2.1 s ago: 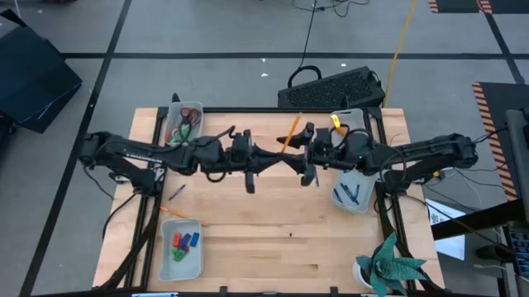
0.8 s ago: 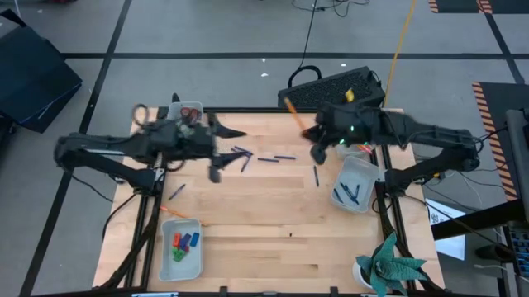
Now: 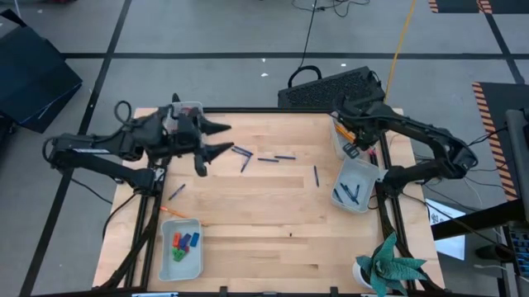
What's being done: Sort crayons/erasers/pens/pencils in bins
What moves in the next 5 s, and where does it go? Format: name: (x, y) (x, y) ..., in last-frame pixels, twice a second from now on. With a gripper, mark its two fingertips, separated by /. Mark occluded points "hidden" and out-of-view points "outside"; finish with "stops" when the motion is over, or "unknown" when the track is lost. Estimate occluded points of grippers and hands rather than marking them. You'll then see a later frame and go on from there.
orange pencil: (184, 216) (184, 216) (184, 216) (184, 216) (184, 216) (184, 216) (184, 215) (184, 213) (209, 208) hidden hidden
plastic bin of erasers: (181, 249) (181, 249) (181, 249) (181, 249) (181, 249) (177, 255) (173, 260) stops
robot's left gripper: (231, 126)/(234, 142) (245, 143)/(246, 158) (218, 164)/(223, 175) (191, 190)/(201, 195) (205, 214)/(210, 222) (187, 228)/(193, 238) (191, 212)/(192, 223) (197, 214)/(197, 215) (228, 214)/(228, 214) (250, 201)/(250, 206) (205, 191)/(202, 201)
robot's right gripper: (366, 146)/(367, 145) (361, 144)/(366, 140) (325, 142)/(330, 137) (302, 157)/(304, 150) (307, 160)/(308, 152) (311, 159)/(311, 151) (311, 153)/(312, 145) (312, 154)/(314, 147) (312, 154)/(314, 147) (316, 157)/(317, 150) (316, 158)/(318, 151)

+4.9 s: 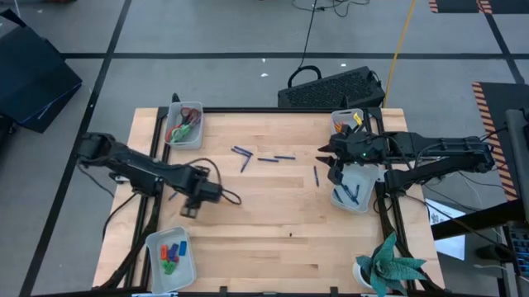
orange pencil: hidden (219, 199) (219, 200) (241, 189) (264, 178) (285, 149) (290, 126) (291, 125) (292, 130) (303, 126) (332, 121)
robot's left gripper: (203, 190)/(200, 201) (201, 187)/(199, 193) (196, 189)/(194, 195) (200, 193)/(200, 194) (217, 193)/(217, 194) (286, 164)/(286, 165) (296, 149)/(296, 150) (297, 150)/(298, 151) (299, 153)/(299, 155) (295, 148)/(295, 152) (244, 138)/(251, 145)
robot's right gripper: (316, 157)/(318, 151) (313, 159)/(315, 153) (311, 166)/(313, 159) (318, 172)/(319, 165) (326, 170)/(328, 163) (301, 167)/(303, 156) (290, 154)/(293, 144) (298, 143)/(301, 133) (288, 150)/(289, 143) (291, 146)/(291, 145) (336, 125)/(337, 124)

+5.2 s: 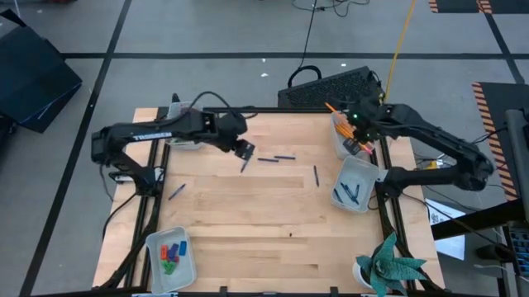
orange pencil: (343, 119) (354, 136) stops
plastic bin of crayons: (355, 184) (355, 184) (355, 184) (355, 184) (355, 184) (355, 184) (348, 189) (336, 198) stops
blue crayon: (246, 164) (246, 164) (246, 164) (246, 164) (248, 164) hidden (284, 181) (288, 200) (325, 196) (338, 194) (335, 193)
robot's left gripper: (237, 144)/(246, 149) (237, 151)/(248, 155) (240, 161)/(250, 164) (243, 164)/(248, 165) (248, 166)/(249, 167) (269, 164)/(270, 164) (279, 188)/(279, 188) (287, 200)/(288, 201) (329, 198)/(329, 199) (337, 194)/(338, 195) (325, 188)/(329, 197)
robot's right gripper: (356, 133)/(357, 133) (367, 148)/(368, 147) (362, 151)/(370, 145) (352, 125)/(360, 119) (333, 128)/(338, 118) (345, 176)/(350, 169) (320, 206)/(325, 200) (317, 216)/(322, 210) (344, 172)/(348, 167) (348, 162)/(353, 156) (343, 161)/(348, 153)

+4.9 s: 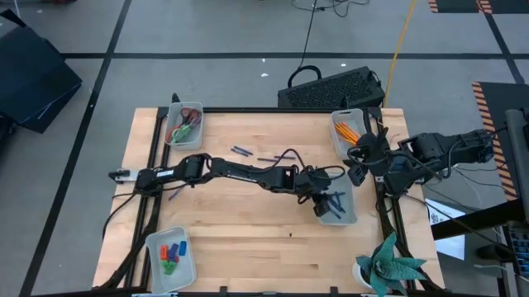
blue crayon: (244, 150) (244, 150) (244, 150) (244, 150) (244, 150) (244, 150) (245, 149) (259, 145) (281, 140) (303, 154) (303, 156)
blue crayon: (240, 153) (240, 153) (240, 153) (240, 153) (240, 153) (240, 154) (241, 172) (244, 183) (246, 193) (248, 203) (250, 210)
robot's left gripper: (329, 189)/(333, 197) (295, 158)/(299, 166) (248, 141)/(254, 155) (238, 138)/(239, 149) (241, 140)/(241, 148) (241, 144)/(241, 151) (240, 147)/(241, 152) (241, 148)/(241, 149) (279, 143)/(279, 144) (302, 158)/(302, 159) (302, 159)/(302, 161)
robot's right gripper: (343, 161)/(350, 154) (346, 154)/(351, 146) (344, 158)/(349, 149) (339, 164)/(345, 156) (327, 169)/(332, 162) (327, 170)/(332, 163) (325, 172)/(330, 166) (326, 171)/(331, 164) (324, 146)/(329, 136) (310, 155)/(311, 143) (294, 158)/(294, 151)

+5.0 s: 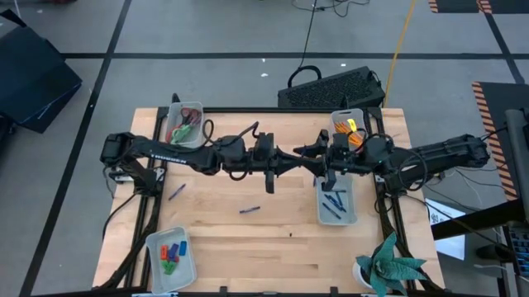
blue crayon: (303, 156) (301, 149) (318, 168) hidden hidden (329, 210) hidden (331, 208) stops
blue crayon: (250, 210) (250, 214) (252, 218) hidden hidden hidden (253, 219) hidden (317, 174) (322, 172) hidden
robot's left gripper: (302, 159)/(302, 161) (300, 152)/(300, 154) (267, 150)/(269, 162) (261, 173)/(264, 182) (256, 212)/(260, 224) (254, 214)/(257, 223) (255, 216)/(255, 216) (278, 206)/(279, 207) (320, 171)/(320, 173) (325, 173)/(325, 174) (324, 167)/(324, 168)
robot's right gripper: (294, 158)/(294, 151) (296, 148)/(296, 147) (310, 167)/(310, 166) (334, 196)/(334, 195) (338, 206)/(341, 198) (320, 230)/(320, 224) (315, 209)/(315, 203) (331, 172)/(330, 163) (340, 169)/(341, 155) (316, 186)/(315, 174) (312, 178)/(311, 170)

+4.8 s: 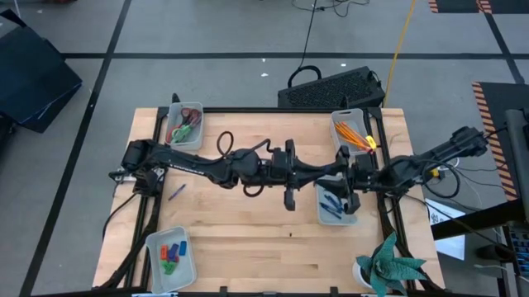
blue crayon: hidden hidden hidden (268, 160) (268, 160) (268, 160) (268, 160) (268, 163) (266, 168) (279, 164) (285, 155)
robot's left gripper: (325, 170)/(325, 172) (324, 167)/(324, 169) (316, 160)/(317, 171) (259, 159)/(266, 171) (248, 168)/(256, 179) (272, 155)/(274, 164) (271, 159)/(272, 167) (265, 170)/(265, 171) (261, 174)/(261, 175) (281, 160)/(282, 161) (284, 156)/(285, 158)
robot's right gripper: (315, 181)/(314, 171) (310, 176)/(310, 175) (313, 178)/(313, 176) (332, 200)/(333, 199) (331, 202)/(335, 199) (317, 192)/(320, 187) (313, 165)/(315, 160) (312, 155)/(313, 150) (303, 163)/(306, 153) (284, 161)/(286, 152) (287, 159)/(287, 154)

